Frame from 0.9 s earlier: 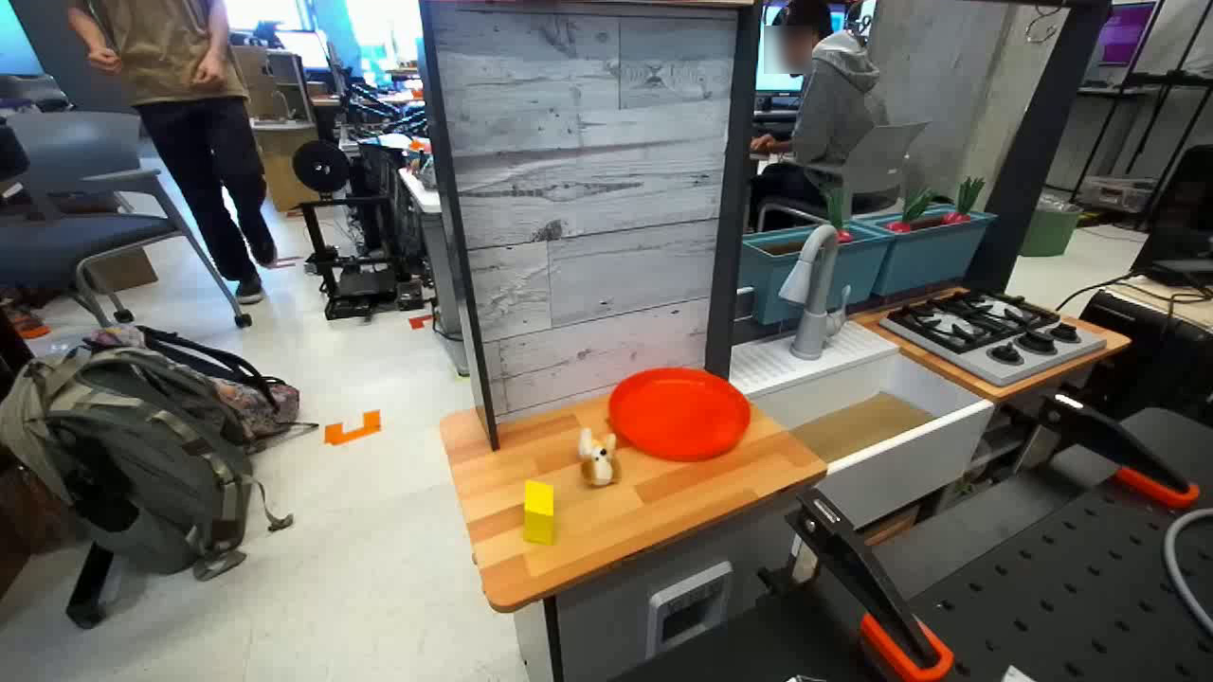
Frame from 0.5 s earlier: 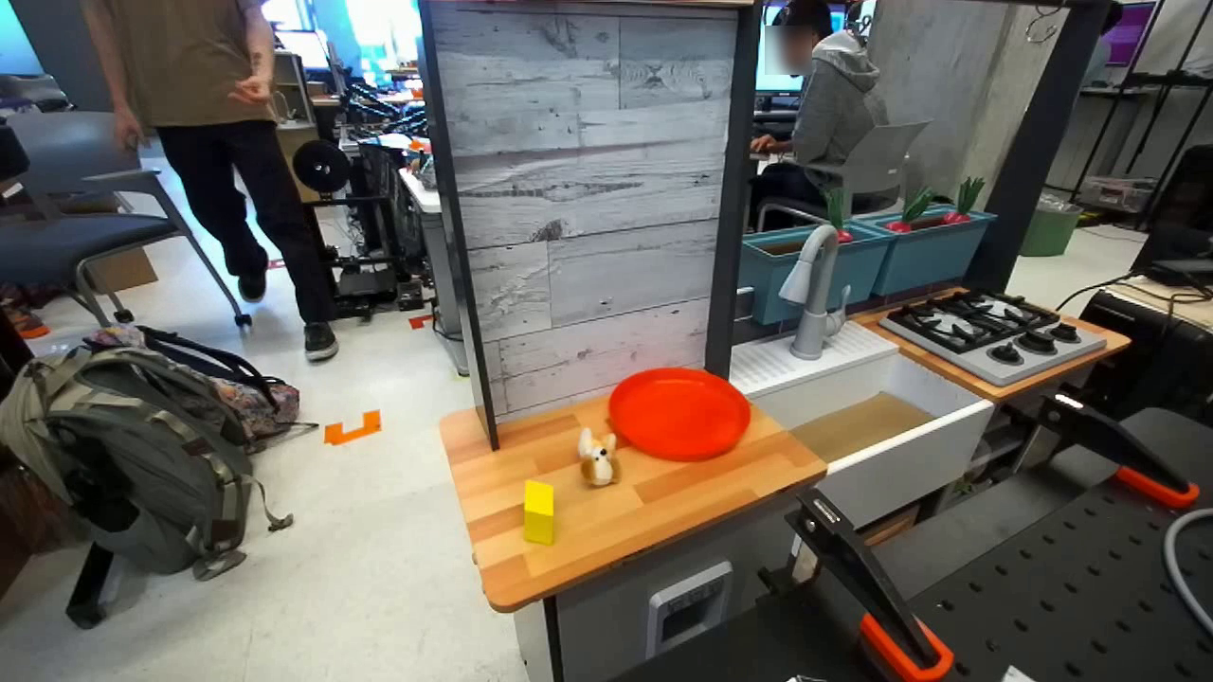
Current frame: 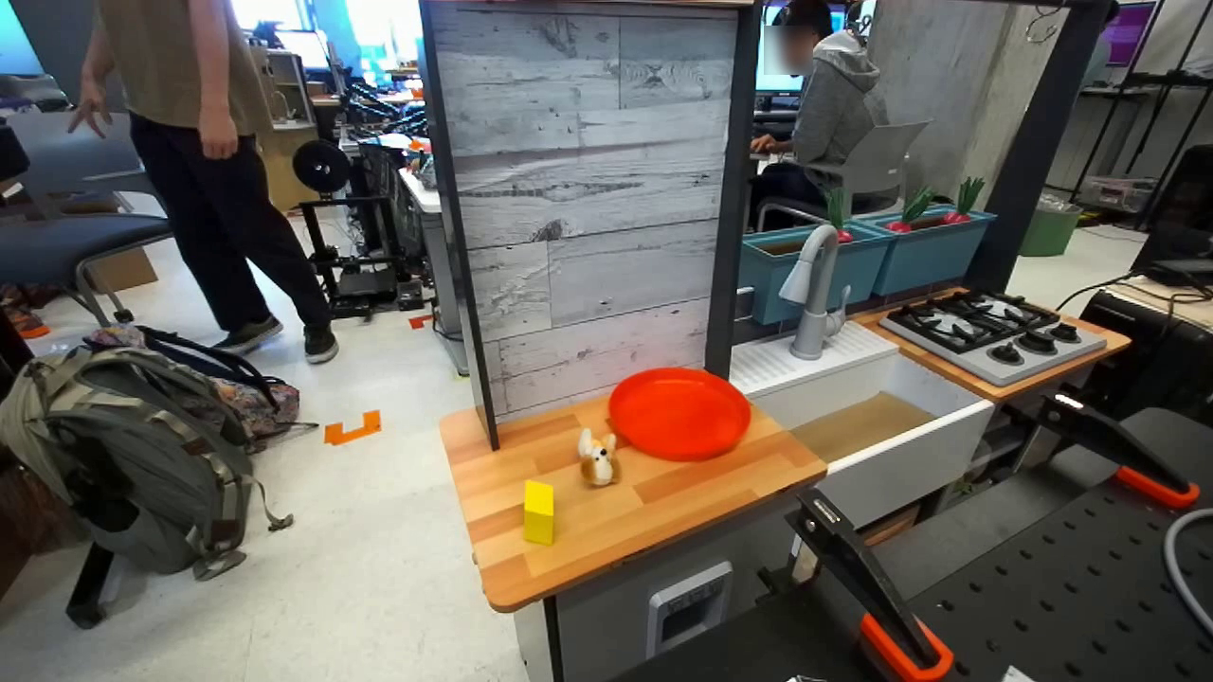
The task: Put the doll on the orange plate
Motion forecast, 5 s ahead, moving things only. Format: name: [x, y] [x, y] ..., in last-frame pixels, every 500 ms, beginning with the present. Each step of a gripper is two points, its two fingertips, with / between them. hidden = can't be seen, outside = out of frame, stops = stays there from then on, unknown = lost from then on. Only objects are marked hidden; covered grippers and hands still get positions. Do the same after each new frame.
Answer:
small brown and white plush doll: [599, 460] [599, 460] [599, 460] [599, 460] [599, 460] [596, 460] [593, 459] [590, 458] [576, 453] [625, 383] [692, 359]
gripper: outside [959, 244]/[871, 239] [945, 241]/[855, 237] [836, 281]/[744, 279] [739, 375]/[653, 378] [672, 420]/[591, 420] [637, 458]/[561, 460] [601, 469]/[568, 471] [579, 468]/[566, 469] [626, 393]/[613, 393] [697, 366]/[685, 365]

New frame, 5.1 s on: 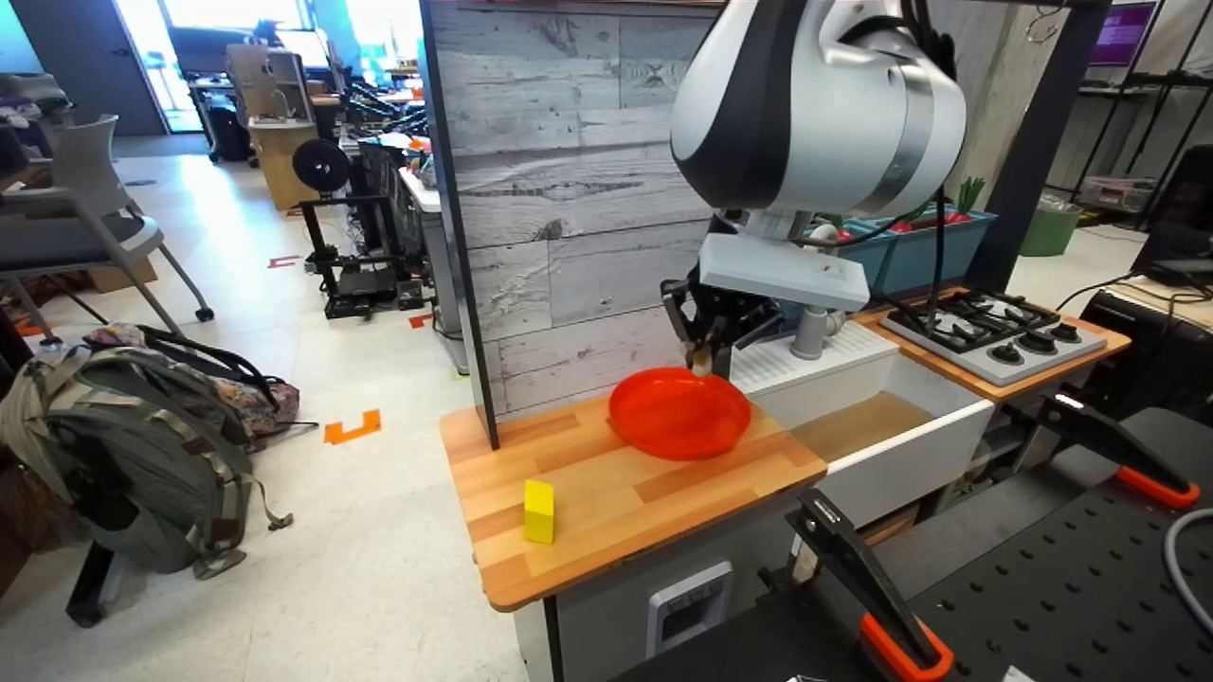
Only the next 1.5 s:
small brown and white plush doll: [701, 356] [703, 386] [695, 393] [695, 398]
gripper: [703, 368]/[691, 366] [705, 399]/[694, 398] [695, 405]/[685, 404] [705, 410]/[686, 408]

